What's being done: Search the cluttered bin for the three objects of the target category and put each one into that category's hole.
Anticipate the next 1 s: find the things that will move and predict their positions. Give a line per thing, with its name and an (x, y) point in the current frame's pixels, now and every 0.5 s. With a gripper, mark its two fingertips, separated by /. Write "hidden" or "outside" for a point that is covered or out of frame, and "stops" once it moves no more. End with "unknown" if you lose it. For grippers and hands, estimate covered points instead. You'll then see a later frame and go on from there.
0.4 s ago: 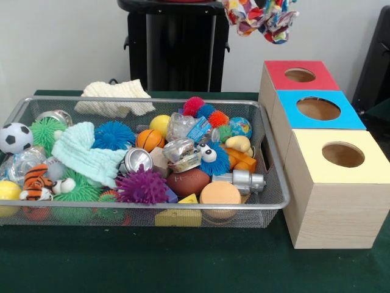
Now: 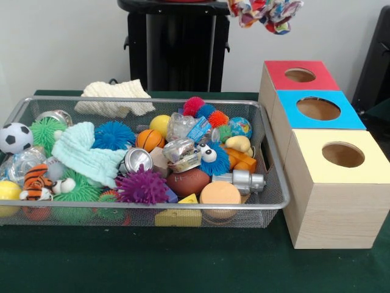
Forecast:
multicolored crumpled paper: (266, 10) (300, 5) (358, 27)
gripper: outside outside (349, 3)/(348, 2)

